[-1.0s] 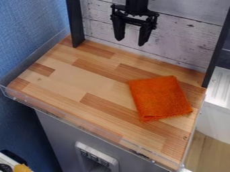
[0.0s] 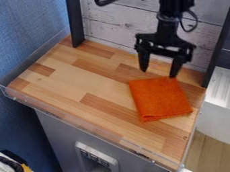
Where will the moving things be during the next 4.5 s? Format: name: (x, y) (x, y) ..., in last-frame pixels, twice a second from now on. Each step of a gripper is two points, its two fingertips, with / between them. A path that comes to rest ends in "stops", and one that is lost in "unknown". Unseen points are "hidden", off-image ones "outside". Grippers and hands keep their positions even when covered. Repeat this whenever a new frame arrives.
orange folded cloth: (160, 98) (160, 98) (160, 98) (160, 98) (160, 98) (159, 96) (157, 93) stops
black robot gripper: (144, 72)/(172, 78) (155, 88)/(182, 95) (166, 101)/(174, 103) (167, 112)/(172, 113) (166, 115)/(171, 116) (165, 110)/(169, 111) (162, 102)/(167, 103) (141, 85)/(159, 90) (124, 65)/(148, 72) (115, 57)/(137, 63)

